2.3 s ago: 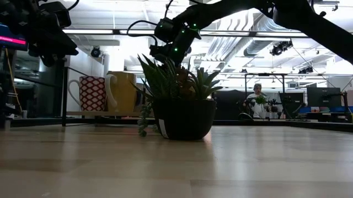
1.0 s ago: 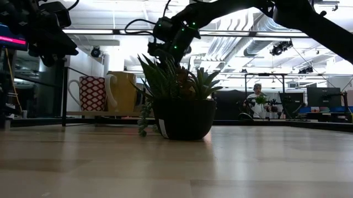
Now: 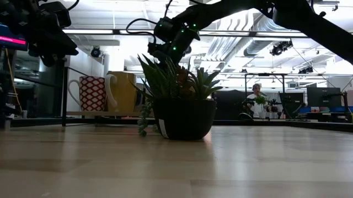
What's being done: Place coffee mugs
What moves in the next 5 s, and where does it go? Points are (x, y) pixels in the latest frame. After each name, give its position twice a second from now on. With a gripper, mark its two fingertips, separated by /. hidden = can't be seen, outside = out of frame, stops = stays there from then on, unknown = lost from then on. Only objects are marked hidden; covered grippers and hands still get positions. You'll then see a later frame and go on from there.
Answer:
robot's right gripper: (154, 86)/(155, 86) (154, 86)/(154, 86) (158, 88)/(158, 88) (157, 88)/(157, 88) (155, 87)/(156, 87) (159, 87)/(160, 87) (158, 89)/(158, 89) (156, 93)/(156, 93) stops

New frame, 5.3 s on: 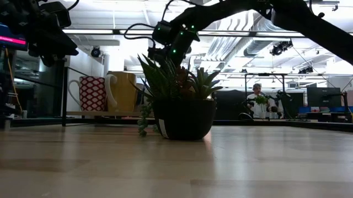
robot's left gripper: (77, 43)/(76, 39) (77, 44)/(76, 39) (77, 43)/(76, 38) (77, 43)/(76, 38) (77, 43)/(76, 38) (77, 43)/(76, 38) (77, 43)/(76, 38) (78, 42)/(77, 37) (106, 24)/(105, 20) (105, 27)/(102, 22) (70, 21)/(67, 16)
robot's right gripper: (156, 91)/(157, 91) (164, 53)/(164, 54) (207, 40)/(207, 41) (249, 60)/(249, 61) (220, 54)/(220, 55) (205, 44)/(205, 45) (200, 38)/(198, 44) (199, 31)/(196, 38) (198, 35)/(197, 42) (192, 65)/(189, 68) (197, 82)/(194, 84)

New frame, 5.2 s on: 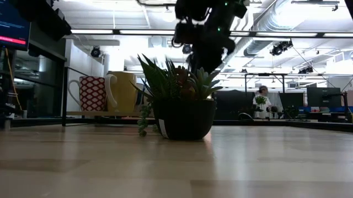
grey patterned mug: hidden hidden hidden (155, 69) (157, 84) (157, 92) (157, 92) (156, 94) stops
robot's left gripper: (70, 22)/(66, 17) (70, 23)/(66, 18) (70, 25)/(67, 20) (70, 28)/(67, 23) (71, 31)/(68, 26) (73, 36)/(70, 32) (74, 40)/(71, 36) stops
robot's right gripper: (194, 87)/(191, 88) (190, 98)/(188, 98) (173, 86)/(173, 86) (155, 47)/(155, 47) (157, 71)/(157, 71) (161, 81)/(161, 81) (158, 80)/(158, 80) (159, 85)/(159, 85) (159, 85)/(158, 85) (159, 86)/(158, 85) (155, 75)/(155, 75)

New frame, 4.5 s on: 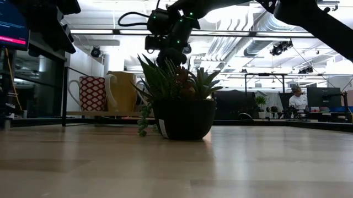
robot's left gripper: (74, 40)/(72, 36) (74, 40)/(71, 36) (74, 40)/(71, 36) (74, 40)/(72, 36) (72, 40)/(70, 36) (73, 40)/(71, 36) (73, 40)/(71, 35) (76, 34)/(76, 29) (89, 20)/(88, 14) stops
robot's right gripper: (159, 86)/(158, 85) (155, 75)/(155, 75) (158, 67)/(157, 67) (169, 31)/(168, 34) (219, 8)/(217, 15) (253, 5)/(249, 14) outside/(262, 5) outside/(307, 4) (313, 24)/(297, 32) (302, 42)/(289, 48) (310, 32)/(297, 38)

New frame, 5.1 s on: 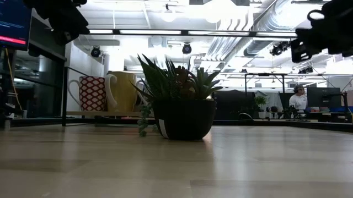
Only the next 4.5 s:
robot's left gripper: (89, 20)/(88, 14) (89, 20)/(88, 14) (89, 20)/(88, 14) (99, 15)/(98, 9) (91, 7)/(87, 1) (86, 23)/(83, 18) (83, 28)/(79, 24) stops

